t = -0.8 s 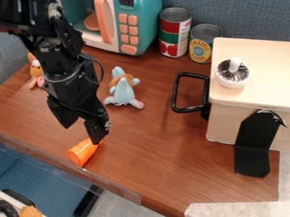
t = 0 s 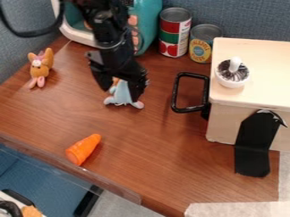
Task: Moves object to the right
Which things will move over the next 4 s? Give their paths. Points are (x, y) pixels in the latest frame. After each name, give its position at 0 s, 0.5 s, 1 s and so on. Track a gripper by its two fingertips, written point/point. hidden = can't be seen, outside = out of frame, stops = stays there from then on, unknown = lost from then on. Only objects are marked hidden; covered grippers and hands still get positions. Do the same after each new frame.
light blue plush toy: (123, 89) (123, 89) (123, 90) (110, 80) (68, 77) (23, 100) (9, 117) (13, 116) (13, 116)
black robot gripper: (105, 90)/(135, 101) (112, 80)/(139, 89) (114, 90)/(134, 97) (101, 85)/(118, 90) (59, 82)/(76, 86) (15, 106)/(31, 110) (0, 115)/(15, 120) (0, 92)/(13, 99) (0, 76)/(4, 82)

